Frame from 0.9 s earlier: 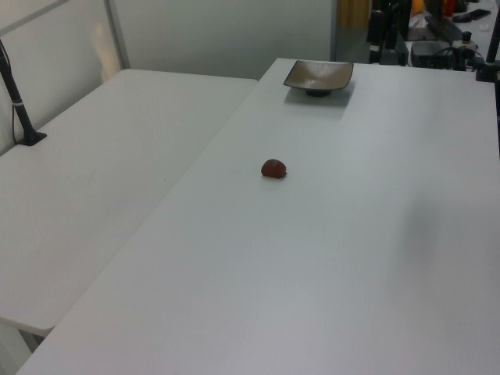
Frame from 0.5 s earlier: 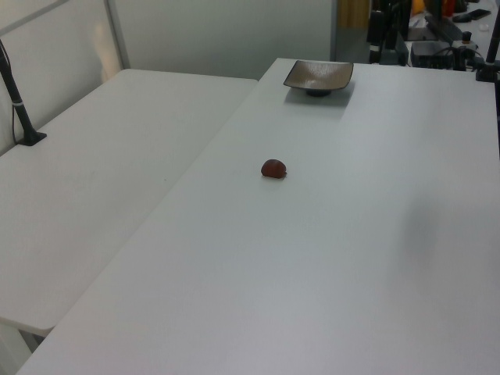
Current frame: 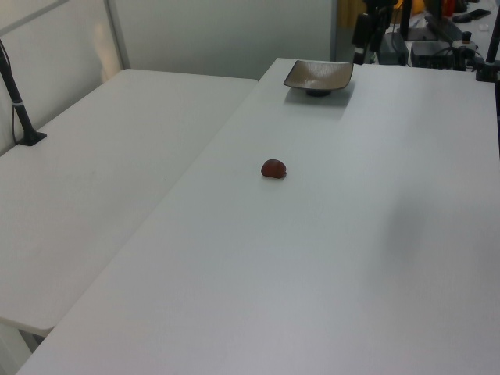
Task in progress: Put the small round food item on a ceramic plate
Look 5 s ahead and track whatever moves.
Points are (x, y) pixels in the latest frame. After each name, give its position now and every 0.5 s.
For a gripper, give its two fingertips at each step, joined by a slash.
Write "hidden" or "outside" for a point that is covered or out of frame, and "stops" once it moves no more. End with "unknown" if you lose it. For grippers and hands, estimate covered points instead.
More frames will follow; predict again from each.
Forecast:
small round dark red food item: (273, 169) (273, 169) (273, 169) (273, 169) (273, 169) (273, 169) (273, 169) (273, 170) (271, 163) (287, 116) (319, 73)
gripper: (373, 53)/(358, 65) (347, 62)/(331, 73) (306, 72)/(287, 83) (281, 101)/(262, 113) (275, 128)/(257, 142) (273, 150)/(257, 167) (276, 160)/(261, 177) (273, 169)/(266, 178) (269, 166)/(267, 169) (279, 120)/(277, 122) (321, 72)/(321, 74)

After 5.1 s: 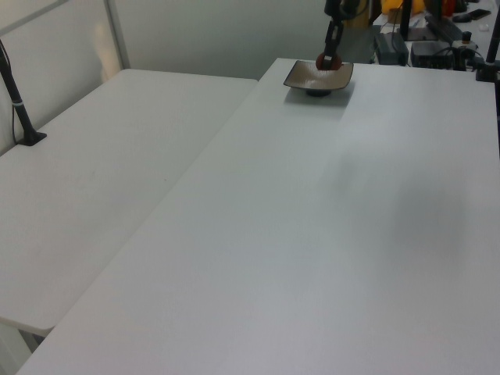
small round dark red food item: (329, 62) (342, 57) (327, 53) (324, 60) (326, 69) (325, 78) (320, 78) (317, 76) stops
gripper: (327, 67)/(326, 69) (339, 62)/(339, 63) (324, 56)/(323, 58) (323, 63)/(322, 65) (324, 71)/(323, 73) (328, 72)/(323, 84) (331, 66)/(323, 84) (330, 61)/(322, 80) (351, 24)/(344, 38) (392, 8)/(382, 17) (398, 35)/(390, 45)

